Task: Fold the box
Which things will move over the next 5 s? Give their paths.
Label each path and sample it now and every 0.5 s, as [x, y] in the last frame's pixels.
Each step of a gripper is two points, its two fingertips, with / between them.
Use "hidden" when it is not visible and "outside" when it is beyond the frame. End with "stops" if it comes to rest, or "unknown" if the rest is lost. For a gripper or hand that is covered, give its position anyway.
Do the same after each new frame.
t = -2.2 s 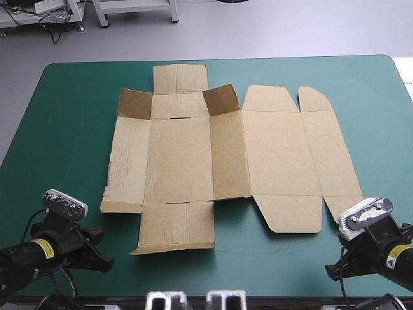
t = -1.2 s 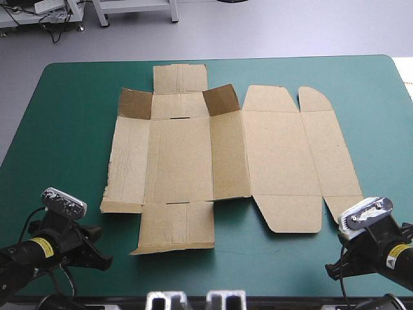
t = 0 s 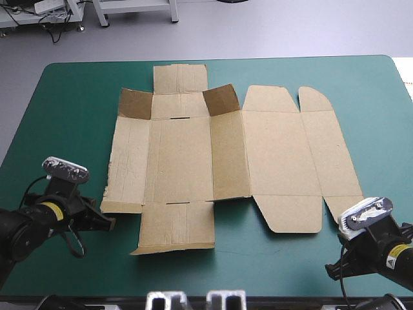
brown cardboard box: [226, 158] [226, 158] [226, 158] [226, 158] [226, 158] [226, 158] [234, 156] [242, 155] [254, 141] [234, 166] [230, 191]
left gripper: [99, 210]/[94, 201] [111, 172]/[106, 161] [91, 159]/[89, 164] [110, 162]/[107, 166] [129, 165]/[124, 169] [138, 165]/[134, 168] [146, 156]/[142, 159] [154, 146]/[151, 147] [167, 101]/[163, 100] [173, 96]/[172, 93] [187, 112]/[186, 109]
right gripper: [339, 238]/[342, 234] [339, 238]/[342, 234] [339, 238]/[342, 234] [338, 238]/[342, 234] [338, 238]/[341, 234] [337, 239]/[340, 235] [335, 240]/[339, 236] [334, 240]/[337, 236] [332, 235]/[335, 232] [328, 206]/[332, 202] [338, 160]/[341, 156]

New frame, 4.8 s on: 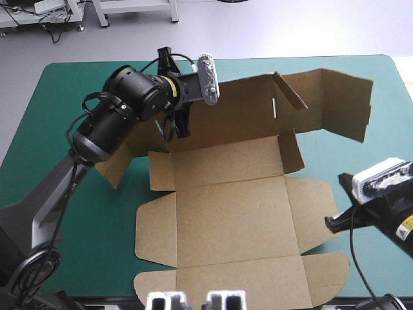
brown cardboard box: [237, 182] [221, 203] [210, 207] [206, 202] [206, 202] [202, 202] [198, 203] stops
left gripper: [186, 99]/[185, 95] [187, 132]/[187, 128] [181, 140]/[180, 136] [177, 134]/[176, 130] [178, 132]/[178, 128] [179, 132]/[178, 128] [179, 132]/[179, 128] [181, 136]/[180, 132] [182, 138]/[181, 134] stops
right gripper: [339, 178]/[343, 174] [334, 131]/[337, 128] [306, 91]/[309, 87] [286, 80]/[288, 77] [277, 93]/[279, 89] [277, 116]/[278, 113] [276, 139]/[277, 136] [270, 154]/[271, 150] [267, 160]/[268, 155] [266, 161]/[268, 156] [256, 175]/[269, 154]

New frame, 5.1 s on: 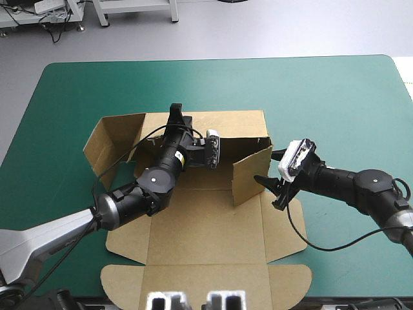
brown cardboard box: [197, 205] [198, 205] [198, 206] [196, 207] [222, 201] [227, 199] [224, 200] [221, 200] [230, 200] [243, 199] [256, 198]
left gripper: [183, 138]/[183, 134] [182, 139]/[181, 135] [182, 140]/[181, 136] [181, 147]/[180, 133] [205, 162]/[204, 137] [185, 154]/[181, 129] [151, 139]/[143, 117] [117, 124]/[106, 106] [106, 120]/[97, 106] [101, 120]/[95, 110] [96, 119]/[93, 113]
right gripper: [254, 177]/[269, 154] [254, 166]/[271, 148] [246, 166]/[266, 148] [254, 159]/[262, 152] [265, 145]/[270, 142] [266, 142]/[270, 139] [264, 141]/[268, 138] [262, 141]/[266, 138] [268, 134]/[272, 131] [275, 125]/[280, 122] [283, 116]/[288, 113]

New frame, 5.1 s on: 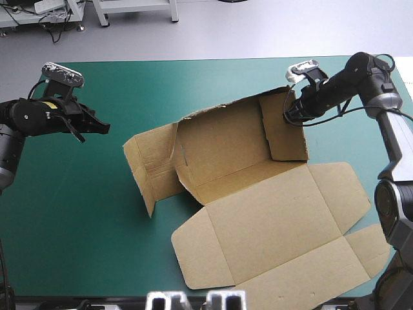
brown cardboard box: [258, 198] [259, 198] [257, 197] [254, 194] [242, 159] [233, 124] [242, 131] [248, 140] [243, 139] [249, 141] [258, 142]
left gripper: [96, 119]/[92, 114] [89, 119]/[86, 114] [87, 118]/[84, 114] [88, 117]/[85, 113] [74, 117]/[72, 113] [100, 116]/[99, 113] [146, 114]/[145, 111] [163, 113]/[162, 110] [166, 112]/[165, 109] [169, 109]/[169, 106] [174, 106]/[172, 105]
right gripper: [285, 114]/[289, 112] [279, 114]/[293, 108] [272, 127]/[295, 117] [272, 134]/[287, 126] [280, 106]/[286, 102] [289, 75]/[294, 73] [287, 77]/[292, 75] [282, 84]/[287, 81] [276, 84]/[281, 82] stops

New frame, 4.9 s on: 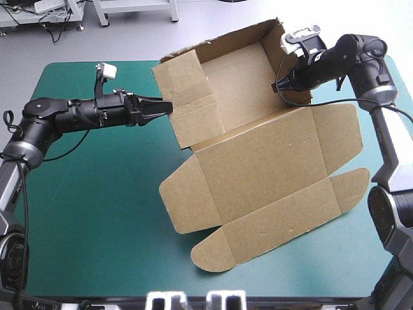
brown cardboard box: [259, 143] [255, 139] [240, 132] [223, 145] [222, 165] [217, 187] [214, 197] stops
left gripper: [172, 107]/[172, 103] [178, 105]/[174, 108] [181, 97]/[176, 106] [174, 100]/[169, 105] [170, 117]/[166, 119] [166, 133]/[162, 134] [165, 141]/[160, 141] [171, 142]/[152, 138] [155, 158]/[135, 153] [124, 185]/[110, 180] [93, 212]/[86, 207]
right gripper: [279, 83]/[284, 81] [275, 78]/[280, 76] [269, 77]/[274, 75] [261, 89]/[266, 88] [261, 106]/[266, 105] [259, 128]/[264, 127] [257, 139]/[262, 138] [248, 136]/[268, 130] [244, 135]/[271, 127] stops

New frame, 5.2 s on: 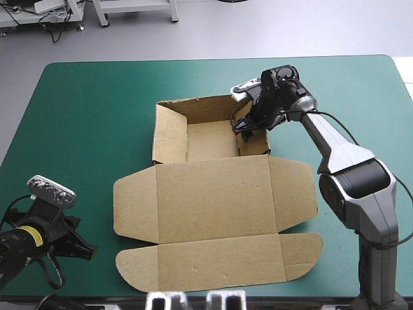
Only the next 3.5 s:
brown cardboard box: [215, 198] [218, 194] [271, 150] [329, 142] [358, 147] stops
right gripper: [245, 139]/[270, 129] [254, 129]/[260, 127] [317, 93]/[323, 93] outside outside outside outside [289, 119]/[303, 105]

